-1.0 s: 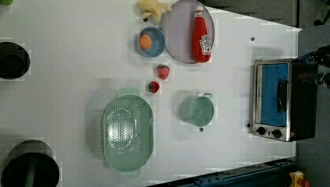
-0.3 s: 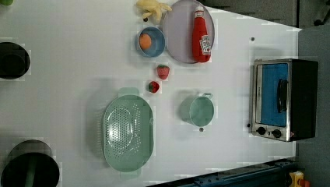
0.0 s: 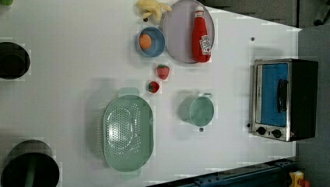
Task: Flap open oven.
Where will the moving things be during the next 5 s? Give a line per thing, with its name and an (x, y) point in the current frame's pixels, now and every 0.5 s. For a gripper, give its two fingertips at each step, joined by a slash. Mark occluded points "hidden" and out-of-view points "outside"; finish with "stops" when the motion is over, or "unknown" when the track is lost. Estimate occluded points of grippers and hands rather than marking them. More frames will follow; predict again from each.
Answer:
blue oven door with black handle: (274, 95) (274, 95) (274, 95) (274, 95) (274, 95) (274, 95) (274, 95) (274, 95) (273, 95) (266, 94) (254, 94)
robot gripper: outside (309, 117)/(309, 120) (308, 111)/(308, 114) (306, 104)/(306, 106) (295, 100)/(295, 102) (287, 98)/(287, 100) (283, 97)/(283, 99) (282, 97)/(282, 99) (278, 95)/(278, 97) (265, 93)/(265, 95) (245, 93)/(245, 95)

